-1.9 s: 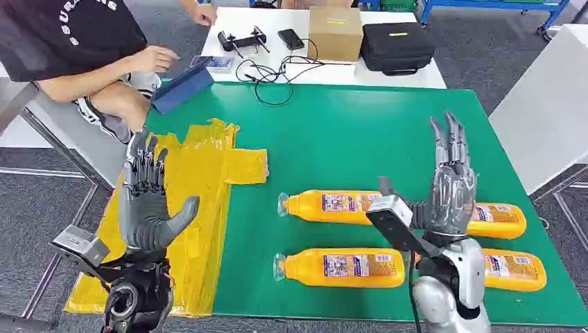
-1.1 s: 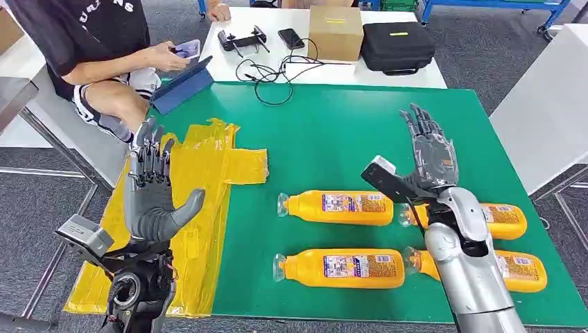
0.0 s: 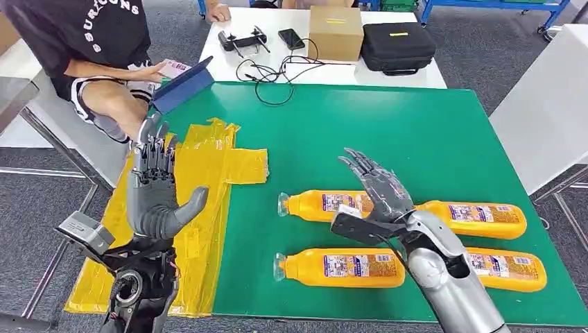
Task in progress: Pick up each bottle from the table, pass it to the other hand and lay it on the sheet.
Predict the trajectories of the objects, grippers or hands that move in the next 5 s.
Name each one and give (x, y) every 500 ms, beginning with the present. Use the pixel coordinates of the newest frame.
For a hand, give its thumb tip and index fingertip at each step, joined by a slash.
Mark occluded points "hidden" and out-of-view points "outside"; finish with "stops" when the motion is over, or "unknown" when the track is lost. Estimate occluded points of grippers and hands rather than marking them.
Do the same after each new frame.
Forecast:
orange detergent bottle: (338, 207) (338, 207) (338, 207) (338, 207) (338, 207) (338, 207) (338, 207) (337, 206) (334, 204) (330, 202) (327, 193)
left robot hand: (204, 189)/(175, 136) (207, 189)/(180, 137) (208, 187)/(181, 137) (210, 187)/(183, 138) (211, 186)/(185, 139) (212, 186)/(187, 139) (213, 186)/(187, 140) (213, 185)/(187, 140) (211, 184)/(185, 141) stops
right robot hand: (347, 211)/(339, 157) (349, 216)/(345, 164) (354, 201)/(358, 154) (343, 204)/(345, 161) (339, 210)/(342, 169) (342, 216)/(346, 177) (346, 221)/(351, 182) (348, 224)/(350, 188) (349, 222)/(347, 187) (346, 220)/(344, 185) (344, 214)/(342, 178)
human hand on the left: (164, 63)/(170, 74) (168, 70)/(171, 75) (171, 67)/(173, 74) (172, 68)/(173, 74) (172, 69)/(174, 74) (174, 68)/(175, 73) (175, 66)/(176, 72) stops

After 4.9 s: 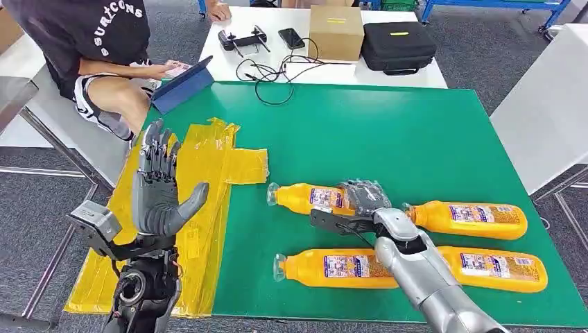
orange detergent bottle: (327, 201) (327, 162) (320, 132) (289, 132) (271, 123) (268, 115) (254, 123) (221, 146) (207, 157) (202, 160) (202, 161)
left robot hand: (205, 184)/(179, 143) (215, 194)/(202, 147) (224, 199)/(223, 147) (230, 186)/(234, 133) (233, 180)/(232, 132) (232, 179)/(230, 139) (231, 178)/(227, 140) (226, 174)/(219, 136) (220, 169)/(214, 133) (215, 163)/(214, 135) (215, 164)/(214, 137)
right robot hand: (344, 219)/(340, 184) (344, 194)/(348, 153) (338, 174)/(349, 127) (311, 171)/(319, 123) (290, 163)/(303, 114) (284, 156)/(302, 104) (270, 162)/(286, 111) (240, 182)/(248, 132) (228, 191)/(234, 143) (224, 194)/(228, 147) (223, 194)/(226, 147)
human hand on the left: (179, 64)/(177, 72) (176, 65)/(176, 72) (174, 66)/(175, 73) (176, 68)/(175, 73) (175, 69)/(175, 74) (171, 65)/(174, 71) (170, 59)/(178, 68) (182, 63)/(188, 68) (181, 70)/(188, 66) outside outside

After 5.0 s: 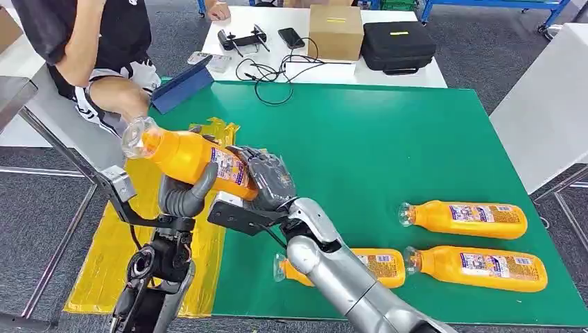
orange detergent bottle: (202, 161) (169, 154) (188, 169) (200, 183) (222, 169) (239, 157) (253, 129) (249, 92) (242, 75) stops
left robot hand: (215, 164)/(214, 137) (199, 154)/(178, 138) (207, 177)/(210, 154) (212, 195)/(230, 166) (215, 200)/(224, 161) (213, 199)/(207, 152) (179, 185)/(154, 136) (169, 178)/(132, 132) (173, 175)/(128, 132) (176, 178)/(130, 134) (178, 180)/(132, 135)
right robot hand: (223, 194)/(226, 147) (229, 201)/(236, 135) (271, 193)/(295, 126) (292, 191)/(325, 124) (285, 205)/(304, 140) (283, 238)/(287, 174) (309, 277)/(307, 217) (331, 276)/(336, 222) (339, 272)/(350, 223) (341, 279)/(349, 231) (342, 285)/(348, 236)
human hand on the left: outside (112, 2)/(119, 7) (132, 46)/(140, 52) (148, 74)/(159, 79) (144, 71)/(153, 78) (163, 95)/(178, 96) (222, 105)/(235, 127) (239, 91)/(249, 114) (195, 80)/(206, 78) (166, 80)/(179, 74) (153, 84)/(168, 80)

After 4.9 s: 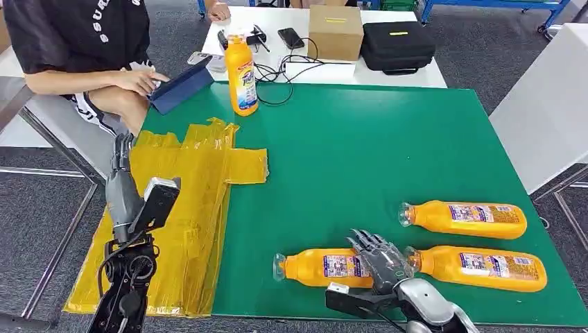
orange detergent bottle: (342, 268) (336, 252) (330, 237) (352, 176) (354, 144) (307, 139) (230, 157) (203, 171) (191, 172) (188, 172) (171, 168)
left robot hand: (177, 179)/(131, 135) (179, 182)/(133, 136) (181, 184)/(135, 138) (176, 179)/(153, 150) (195, 180)/(187, 146) (218, 181)/(211, 139) (227, 182)/(220, 137) (223, 186)/(225, 136) (217, 188)/(220, 138) (216, 185)/(218, 152) (201, 175)/(183, 151)
right robot hand: (343, 287)/(348, 238) (341, 275)/(345, 227) (339, 263)/(341, 216) (355, 212)/(372, 164) (350, 182)/(377, 133) (309, 177)/(332, 125) (250, 194)/(255, 136) (228, 206)/(229, 148) (218, 209)/(217, 152) (216, 216)/(216, 154) (239, 217)/(248, 145)
human hand on the left: (154, 84)/(169, 79) (149, 83)/(161, 83) (144, 83)/(154, 87) (141, 83)/(151, 90) (143, 83)/(152, 89) (146, 82)/(159, 85) (150, 82)/(164, 81) (150, 82)/(162, 82) (151, 82)/(164, 83) (161, 73)/(174, 70) (183, 62)/(196, 53)

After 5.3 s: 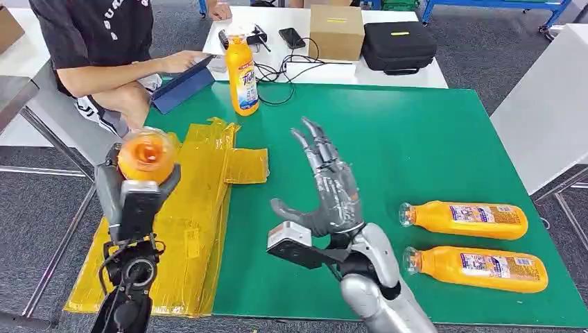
orange detergent bottle: (148, 164) (175, 193) (195, 208) (210, 196) (241, 160) (242, 160) (234, 148) (238, 106) (239, 97) stops
left robot hand: (177, 167)/(131, 149) (190, 202)/(183, 171) (206, 220)/(213, 184) (224, 216)/(220, 171) (239, 208)/(215, 163) (227, 198)/(203, 158) (210, 194)/(187, 154) (199, 192)/(176, 154) (191, 195)/(168, 158) (184, 200)/(160, 163) (182, 201)/(159, 165)
right robot hand: (273, 202)/(292, 130) (329, 197)/(369, 130) (355, 194)/(402, 129) (359, 194)/(402, 128) (365, 194)/(408, 128) (383, 204)/(410, 143) (401, 203)/(427, 148) (408, 222)/(418, 175) (429, 238)/(440, 190) (454, 252)/(471, 201) (496, 263)/(519, 216)
human hand on the left: (191, 64)/(208, 55) (190, 63)/(206, 55) (191, 63)/(208, 55) (191, 63)/(207, 55) (191, 63)/(207, 56) (177, 73)/(189, 66) (203, 111)/(207, 137) (230, 111)/(241, 127) (214, 83)/(224, 86) (187, 51)/(192, 43) (183, 54)/(188, 47)

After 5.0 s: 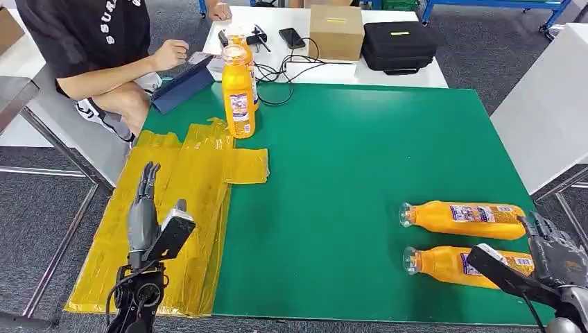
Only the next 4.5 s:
orange detergent bottle: (478, 268) (478, 268) (478, 268) (478, 267) (476, 264) (471, 258) (455, 247) (410, 201) (353, 166) (269, 161)
left robot hand: (182, 201)/(159, 165) (179, 200)/(155, 165) (179, 200)/(155, 165) (182, 202)/(157, 169) (183, 202)/(159, 169) (181, 202)/(157, 169) (179, 203)/(154, 170) (183, 204)/(158, 169) (217, 201)/(189, 155) (242, 209)/(208, 138)
right robot hand: (496, 263)/(519, 216) (501, 283)/(518, 241) (499, 284)/(513, 244) (479, 280)/(493, 239) (470, 278)/(478, 238) (465, 275)/(473, 241) (450, 265)/(455, 228) (410, 227)/(411, 178) (349, 197)/(364, 141) (277, 192)/(279, 135)
human hand on the left: (183, 54)/(188, 47) (182, 52)/(188, 43) (181, 49)/(186, 41) (180, 49)/(185, 42) (181, 53)/(187, 45) (187, 61)/(197, 56) (189, 64)/(203, 59) (189, 62)/(204, 57) stops

